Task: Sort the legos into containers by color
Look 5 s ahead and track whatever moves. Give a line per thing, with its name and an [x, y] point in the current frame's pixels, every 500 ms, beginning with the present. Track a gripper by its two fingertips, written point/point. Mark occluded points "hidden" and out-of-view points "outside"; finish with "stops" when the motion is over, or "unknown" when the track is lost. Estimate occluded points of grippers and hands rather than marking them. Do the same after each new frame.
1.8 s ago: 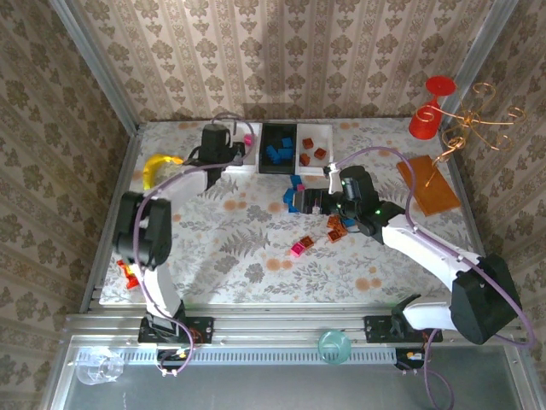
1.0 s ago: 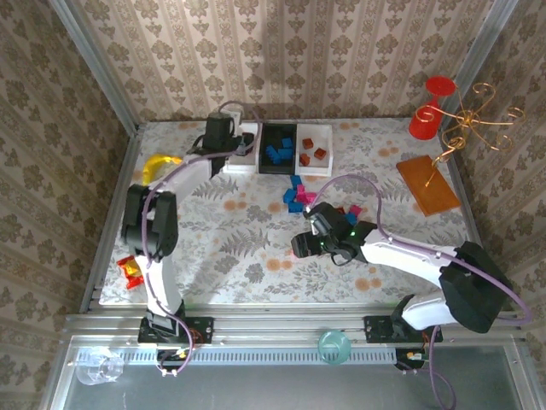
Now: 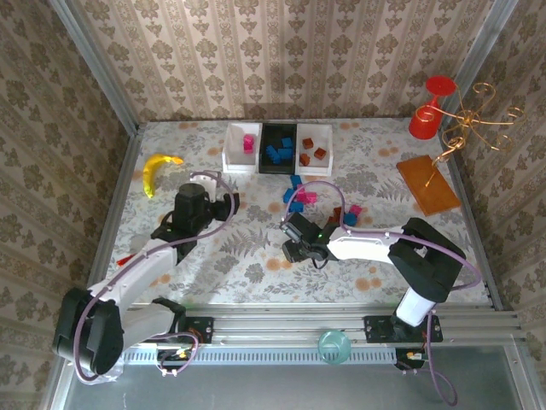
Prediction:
blue lego brick: [295, 207] hidden [295, 207] [295, 207] [295, 207] hidden hidden hidden hidden hidden [272, 146]
robot's left gripper: [214, 191]/[234, 193] [206, 195]/[226, 196] [200, 200]/[221, 200] [203, 200]/[224, 200] [219, 202]/[239, 203] [232, 205]/[251, 209] [231, 205]/[251, 210] [226, 201]/[246, 204] [227, 198]/[246, 200] [235, 203]/[253, 206] [231, 203]/[250, 207]
robot's right gripper: [290, 251]/[301, 245] [277, 225]/[286, 221] [246, 157]/[254, 156] [239, 132]/[250, 132] [270, 162]/[291, 158] [284, 210]/[309, 206] [287, 207]/[305, 205] [283, 190]/[296, 189] [273, 143]/[286, 143] [276, 139]/[295, 138] [276, 201]/[293, 197]

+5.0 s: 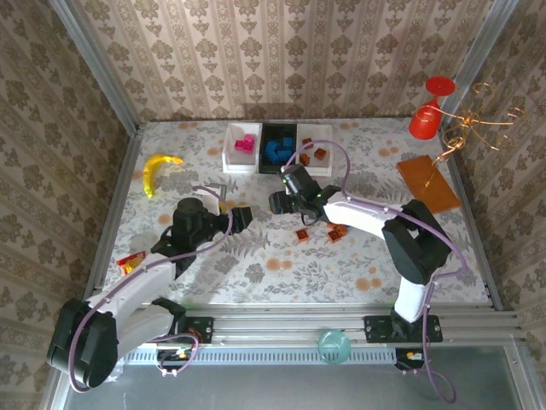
robot's left gripper: [231, 203]/[250, 207] [228, 205]/[248, 209] [226, 206]/[246, 209] [225, 210]/[245, 214] [223, 195]/[246, 201] [229, 191]/[251, 197] [233, 190]/[254, 197] [228, 186]/[250, 191] [222, 189]/[244, 195] [236, 194]/[257, 201] [238, 199]/[258, 203]
robot's right gripper: [276, 200]/[293, 196] [281, 202]/[295, 201] [282, 195]/[298, 194] [289, 194]/[297, 194] [285, 202]/[294, 202] [279, 184]/[287, 184] [277, 148]/[285, 149] [272, 130]/[280, 132] [269, 135]/[281, 138] [285, 148]/[301, 149] [279, 188]/[294, 185]

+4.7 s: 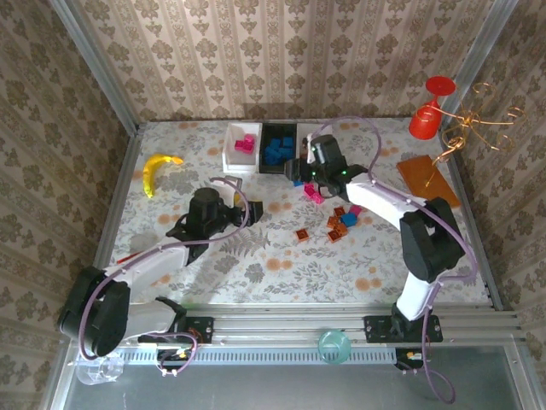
white bin for pink bricks: [241, 148] [241, 148] [241, 148] [241, 148] [238, 151] [229, 157] [231, 164] [234, 172] [229, 185] [230, 184] [235, 174]
black bin: [277, 149] [277, 149] [277, 149] [277, 149] [275, 151] [266, 154] [267, 159] [270, 169] [265, 179] [267, 178] [272, 169]
white bin for brown bricks: [314, 149] [314, 149] [314, 149] [314, 149] [312, 151] [302, 151] [302, 153] [306, 163] [301, 170] [301, 170] [307, 164]
pink lego brick: [248, 147] [248, 147] [248, 147] [248, 147] [246, 151] [234, 161] [234, 164] [238, 169] hidden hidden hidden
pink lego brick: [239, 145] [239, 145] [239, 145] [239, 145] [236, 149] [225, 159] [224, 160] [228, 165] hidden [221, 184] [226, 171]
blue lego brick: [272, 149] [272, 149] [272, 149] [272, 149] [269, 152] [262, 154] [261, 154] [264, 162] [258, 172] [259, 172] [266, 163]
blue lego brick: [276, 143] [276, 143] [276, 143] [276, 143] [275, 146] [274, 149] [273, 150] [276, 158] [270, 167] [270, 167] [277, 159]
blue lego brick: [297, 180] hidden hidden hidden hidden hidden hidden hidden [295, 208] [297, 206] [300, 199]
robot's left gripper: [240, 196]/[261, 201] [236, 198]/[257, 202] [235, 198]/[256, 202] [232, 199]/[254, 203] [230, 198]/[251, 202] [226, 194]/[247, 198] [224, 194]/[246, 197] [219, 194]/[241, 197] [228, 202]/[246, 204] [248, 203]/[259, 204] [255, 189]/[263, 190]
robot's right gripper: [289, 168]/[306, 167] [279, 188]/[293, 185] [295, 183]/[311, 182] [292, 182]/[306, 180] [292, 188]/[300, 186] [282, 178]/[289, 178] [286, 186]/[293, 186] [293, 202]/[300, 200] [291, 210]/[298, 208] [293, 209]/[300, 206] [296, 201]/[303, 199]

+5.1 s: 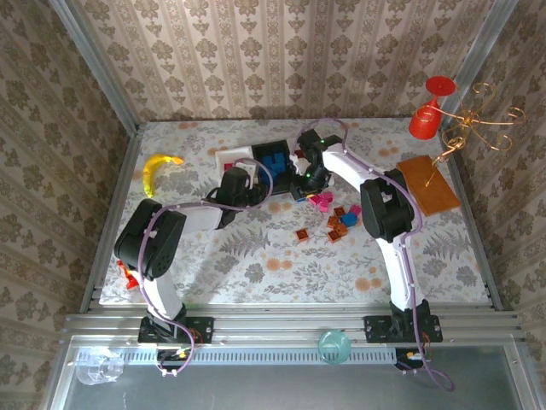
blue lego brick: [300, 197] [298, 204] hidden hidden [283, 175] stops
brown lego brick: [302, 235] [302, 235] [302, 235] [302, 235] [302, 235] hidden hidden hidden hidden hidden [311, 171]
robot's left gripper: [255, 186]/[262, 187] [253, 174]/[261, 175] [241, 169]/[257, 171] [227, 184]/[245, 186] [232, 209]/[250, 214] [229, 212]/[248, 218] [234, 212]/[252, 217] [245, 193]/[263, 199] [250, 198]/[267, 205] [263, 205]/[278, 215] [260, 204]/[276, 213]
robot's right gripper: [296, 200]/[303, 198] [292, 207]/[298, 204] [282, 178]/[289, 175] [279, 161]/[293, 158] [298, 215]/[322, 207] [296, 241]/[311, 235] [300, 208]/[308, 206] [305, 153]/[316, 153] [318, 179]/[339, 178] [327, 237]/[348, 234] [325, 240]/[345, 238]

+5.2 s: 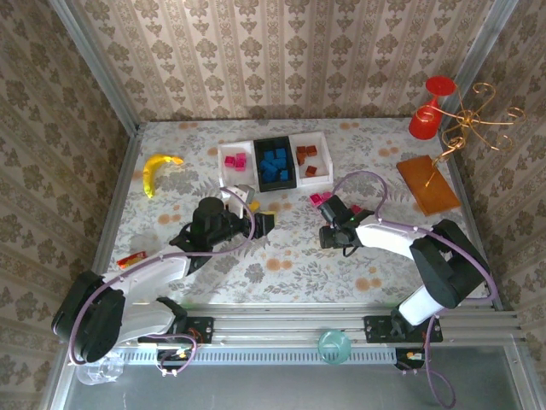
robot's left gripper: [259, 204]/[275, 213] [254, 203]/[271, 212] [243, 199]/[262, 206] [250, 198]/[267, 206] [262, 203]/[278, 212] [269, 204]/[284, 214] [268, 203]/[284, 213] [265, 202]/[281, 211] [257, 200]/[275, 208] [258, 203]/[275, 211] [236, 198]/[256, 204]
robot's right gripper: [326, 239]/[342, 237] [311, 240]/[320, 238] [307, 181]/[316, 181] [304, 157]/[315, 158] [325, 185]/[344, 186] [328, 229]/[344, 227] [331, 231]/[342, 230] [328, 218]/[335, 217] [314, 163]/[321, 163] [314, 151]/[324, 150] [320, 175]/[339, 174]

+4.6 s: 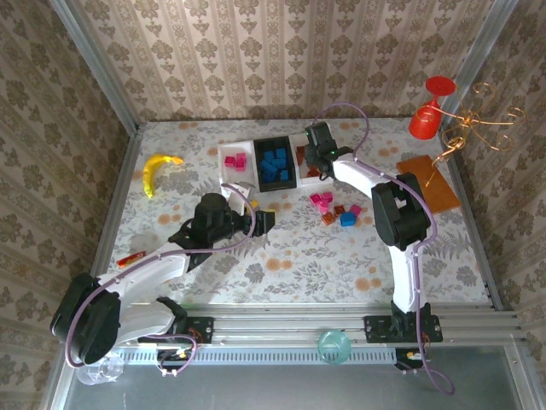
brown lego brick: [328, 219] hidden hidden hidden hidden hidden hidden hidden [312, 164] stops
robot's left gripper: [257, 203]/[275, 211] [231, 197]/[251, 203] [238, 202]/[257, 208] [238, 201]/[258, 207] [238, 200]/[258, 207] [238, 200]/[258, 206] [240, 199]/[258, 205] [254, 200]/[272, 207] [276, 208]/[293, 216] [292, 206]/[308, 214] [303, 202]/[316, 213]
robot's right gripper: [314, 151]/[326, 150] [320, 184]/[341, 183] [317, 218]/[339, 216] [318, 225]/[339, 223] [314, 221]/[328, 218] [306, 221]/[314, 219] [306, 177]/[315, 176] [303, 153]/[316, 154] [325, 182]/[346, 183] [334, 213]/[355, 213] [345, 205]/[366, 207]

